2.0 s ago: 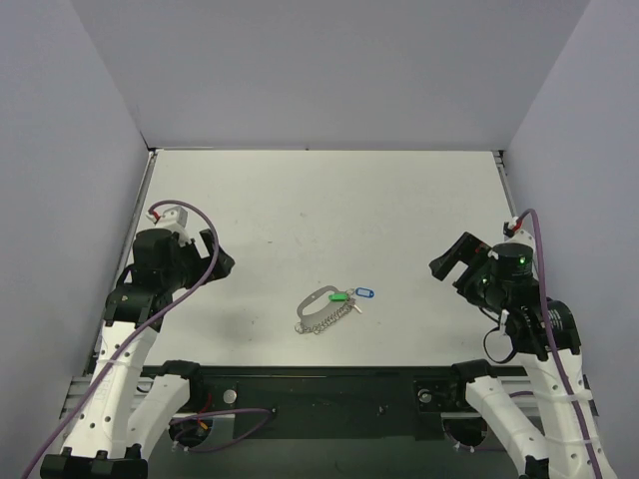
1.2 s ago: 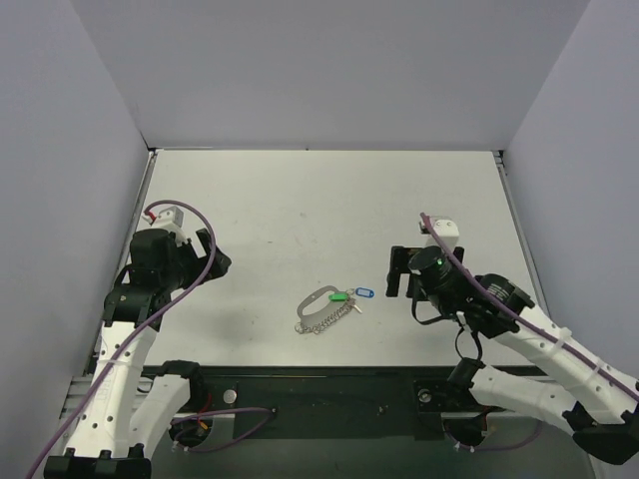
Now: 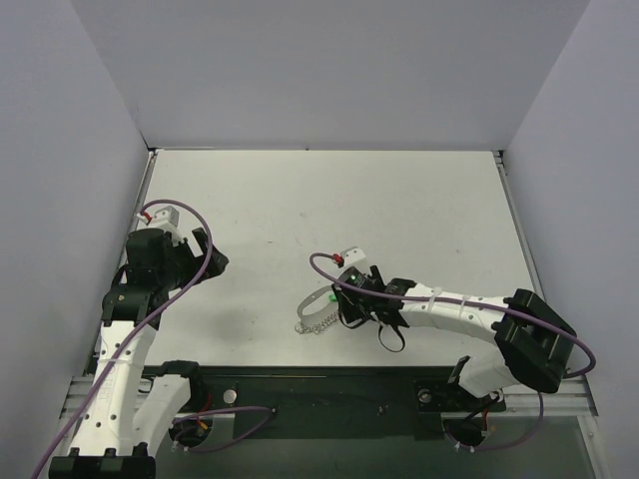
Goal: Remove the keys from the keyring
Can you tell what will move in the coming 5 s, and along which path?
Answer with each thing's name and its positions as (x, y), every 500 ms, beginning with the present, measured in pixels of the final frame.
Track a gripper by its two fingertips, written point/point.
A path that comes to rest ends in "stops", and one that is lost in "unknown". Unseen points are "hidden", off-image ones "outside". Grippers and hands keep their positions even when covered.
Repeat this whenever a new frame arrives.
metal keyring holder with green- and blue-tagged keys: (329, 307) (327, 307) (326, 307) (326, 307) (326, 306) (326, 306) (326, 306) (326, 306) (324, 308) (319, 315) (314, 322)
robot's right gripper: (351, 307)/(369, 298) (353, 311)/(368, 303) (351, 305)/(361, 300) (353, 305)/(363, 299) (359, 302)/(370, 296) (350, 299)/(363, 292) (343, 299)/(355, 292) (336, 297)/(348, 289) (342, 295)/(350, 288) (345, 293)/(348, 291) (327, 312)/(342, 308)

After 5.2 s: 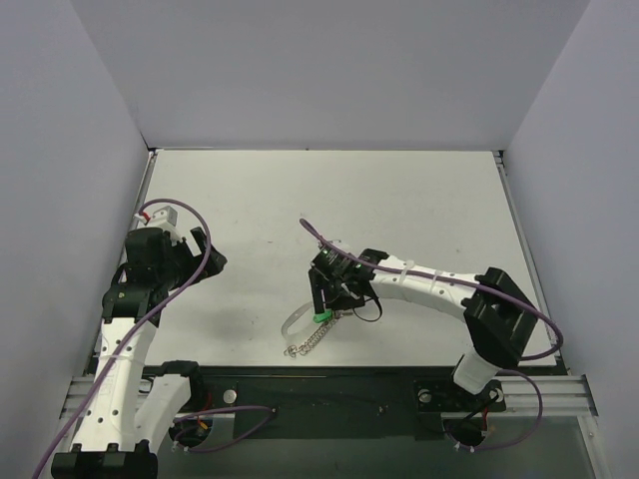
metal keyring holder with green- and blue-tagged keys: (312, 325) (312, 325) (312, 325) (312, 325) (312, 324) (312, 321) (330, 314) (333, 308) (342, 291) (351, 275) (349, 279)
robot's left gripper: (193, 271)/(224, 258) (193, 271)/(224, 258) (193, 271)/(224, 258) (193, 271)/(224, 258) (193, 271)/(224, 258) (193, 271)/(224, 258) (209, 270)/(234, 261) (231, 274)/(244, 264) (241, 258)/(246, 253) (289, 240)/(312, 237) (318, 262)/(330, 266)
robot's right gripper: (320, 310)/(341, 307) (343, 315)/(360, 306) (334, 314)/(347, 306) (332, 308)/(342, 302) (332, 306)/(336, 303) (337, 305)/(337, 305) (338, 298)/(338, 298) (352, 287)/(352, 287) (348, 274)/(348, 274) (356, 258)/(356, 258) (373, 257)/(373, 257)

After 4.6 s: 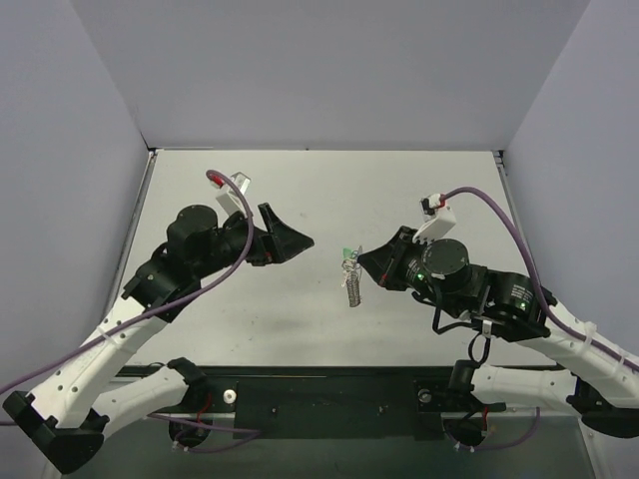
metal keyring holder with green- and blue-tagged keys: (352, 275) (348, 280) (352, 284) (357, 285) (353, 285) (350, 293) (349, 300) (342, 325) (338, 335) stops
robot's left gripper: (289, 242)/(311, 240) (327, 266)/(339, 271) (342, 267)/(352, 271) (349, 265)/(354, 267) (353, 266)/(353, 266) (350, 266)/(350, 266) (346, 276)/(346, 276) (339, 302)/(339, 302) (338, 308)/(338, 308) stops
robot's right gripper: (361, 258)/(361, 258) (371, 258)/(371, 258) (366, 259)/(366, 259) (363, 261)/(363, 261) (363, 263)/(363, 263) (360, 266)/(364, 266) (365, 271)/(377, 268) (360, 293)/(367, 286) (344, 307)/(349, 300) (340, 312)/(342, 308) (339, 312)/(339, 312)

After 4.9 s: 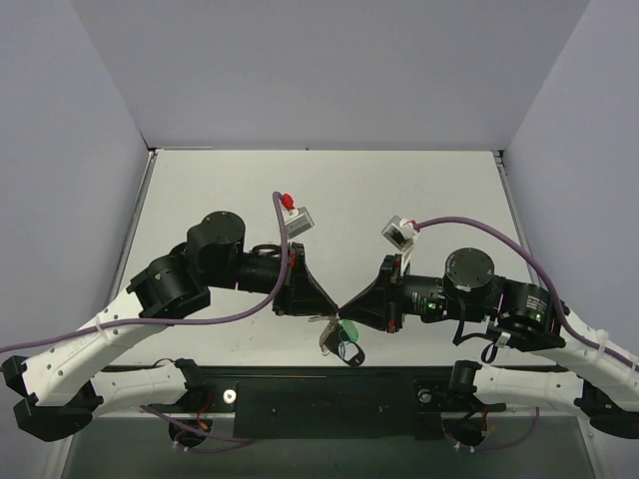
metal keyring holder with green- and blue-tagged keys: (340, 338) (335, 341) (329, 344) (335, 364) (328, 353) (321, 343) (319, 330) (326, 319) (331, 314) (331, 316) (332, 320)
robot's left gripper: (336, 310)/(336, 310) (334, 306)/(335, 308) (329, 299)/(330, 306) (321, 300)/(320, 309) (323, 308)/(322, 317) (298, 292)/(297, 307) (309, 292)/(308, 307) (309, 288)/(309, 304) (322, 288)/(323, 299) (328, 294)/(328, 294) (322, 297)/(322, 297)
robot's right gripper: (340, 312)/(340, 312) (341, 315)/(341, 315) (334, 324)/(334, 324) (336, 347)/(336, 347) (323, 336)/(323, 336) (322, 316)/(322, 316) (320, 300)/(320, 300) (323, 290)/(323, 290) (326, 287)/(326, 287) (326, 283)/(326, 283) (330, 296)/(329, 285)

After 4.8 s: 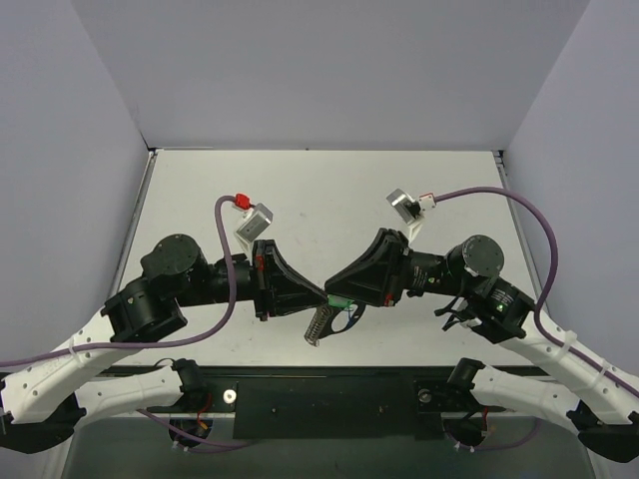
metal keyring holder with green- and blue-tagged keys: (333, 317) (329, 326) (329, 333) (336, 337) (336, 339) (328, 344) (328, 331) (327, 316) (330, 318) (329, 320) (325, 326)
robot's left gripper: (327, 297)/(327, 297) (319, 303)/(319, 303) (322, 317)/(322, 317) (331, 318)/(331, 318) (330, 322)/(330, 322) (327, 308)/(333, 324) (315, 285)/(325, 307) (318, 278)/(325, 294) (320, 281)/(324, 291) (319, 290)/(319, 290) (315, 302)/(315, 302)
robot's right gripper: (326, 286)/(326, 285) (341, 299)/(341, 284) (336, 309)/(338, 297) (335, 317)/(337, 309) (329, 314)/(329, 314) (332, 320)/(332, 320) (339, 312)/(339, 312) (330, 292)/(330, 292) (329, 287)/(329, 287) (326, 291)/(326, 291) (321, 300)/(321, 300)

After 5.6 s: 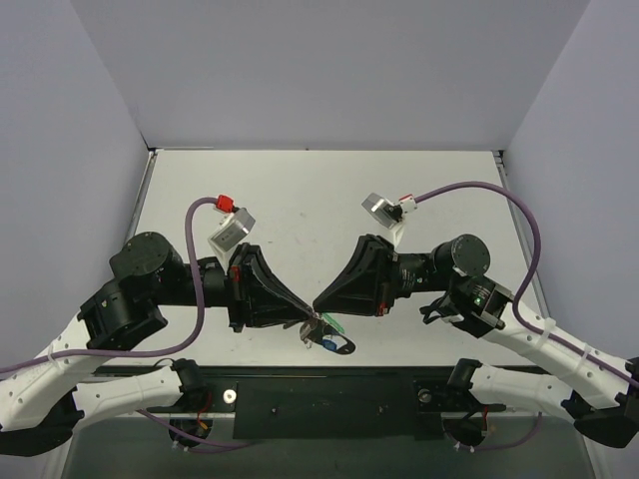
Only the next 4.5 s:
metal keyring holder with green- and blue-tagged keys: (323, 333) (323, 335) (319, 332) (320, 327) (317, 325) (312, 324) (317, 315) (319, 293) (320, 281) (319, 279)
robot's left gripper: (313, 314)/(313, 314) (311, 316)/(311, 316) (313, 306)/(313, 306) (311, 302)/(311, 302) (308, 300)/(308, 300) (309, 294)/(309, 294) (312, 286)/(312, 286) (312, 251)/(312, 251) stops
robot's right gripper: (312, 303)/(312, 303) (309, 305)/(309, 305) (308, 298)/(308, 298) (305, 298)/(305, 298) (302, 299)/(302, 299) (304, 299)/(304, 286) (315, 293)/(320, 273) (345, 306)/(350, 281) (337, 289)/(343, 270) (321, 276)/(328, 262)

